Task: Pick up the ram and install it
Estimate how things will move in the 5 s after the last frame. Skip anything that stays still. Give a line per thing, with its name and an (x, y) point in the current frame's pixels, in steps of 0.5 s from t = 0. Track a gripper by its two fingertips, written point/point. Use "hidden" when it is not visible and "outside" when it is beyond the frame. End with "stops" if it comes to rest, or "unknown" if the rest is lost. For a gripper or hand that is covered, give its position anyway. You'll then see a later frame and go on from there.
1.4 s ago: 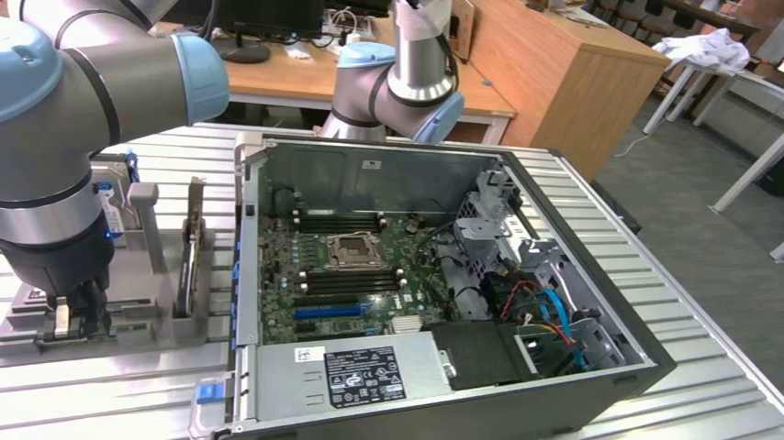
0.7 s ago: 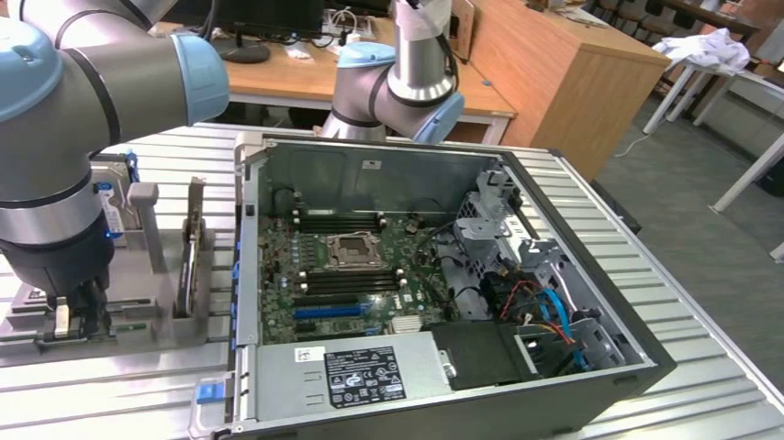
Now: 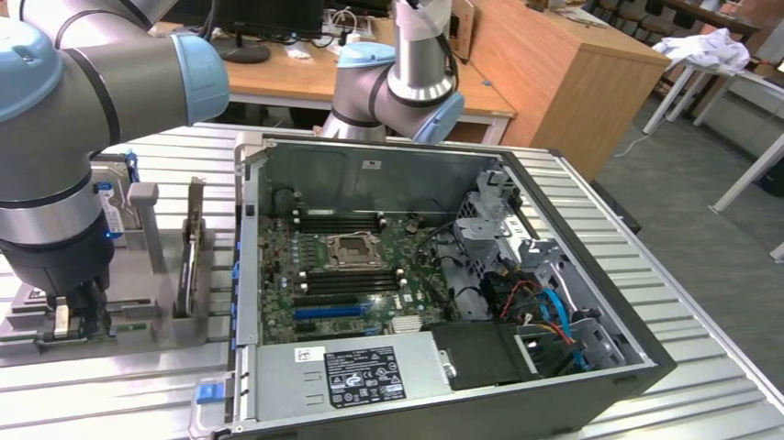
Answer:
green RAM stick: (77, 336) (77, 336) (77, 336) (75, 335) (74, 333) (73, 331) (72, 329) (70, 326) (69, 323) (68, 320) (66, 317)
gripper: (98, 330)/(98, 331) (98, 330)/(98, 331) (98, 330)/(98, 331) (98, 328)/(98, 330) (97, 326)/(97, 328) (96, 323)/(95, 325) (95, 321)/(94, 322) (94, 318)/(93, 319) (92, 315)/(92, 316) (91, 311)/(90, 312) (90, 308)/(89, 309)

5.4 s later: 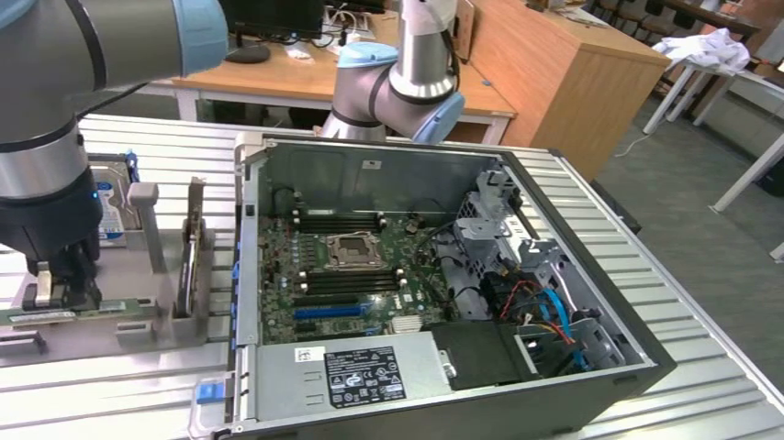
green RAM stick: (65, 314) (63, 311) (61, 307) (59, 303) (57, 298) (55, 294) (54, 291) (52, 285) (48, 275) (45, 268) (43, 262)
gripper: (88, 305)/(88, 306) (87, 300)/(86, 301) (85, 296)/(84, 297) (84, 293)/(83, 294) (82, 289)/(81, 290) (80, 285)/(80, 286) (79, 282)/(79, 284) (78, 278)/(77, 279) (74, 267)/(73, 269) (70, 258)/(69, 259) (68, 252)/(67, 254)

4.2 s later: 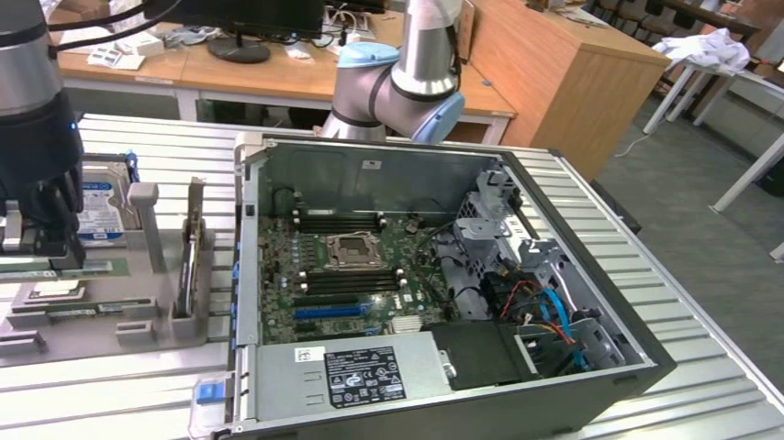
green RAM stick: (47, 271) (45, 265) (43, 259) (41, 253) (39, 247) (37, 244) (35, 240) (34, 236) (32, 233) (30, 228) (29, 223)
gripper: (71, 261)/(71, 263) (69, 255)/(68, 257) (67, 250)/(66, 252) (65, 244)/(64, 245) (62, 238)/(62, 239) (61, 233)/(60, 235) (59, 230)/(59, 231) (58, 226)/(57, 227) (57, 223)/(56, 224) (55, 218)/(54, 220) (53, 213)/(52, 214)

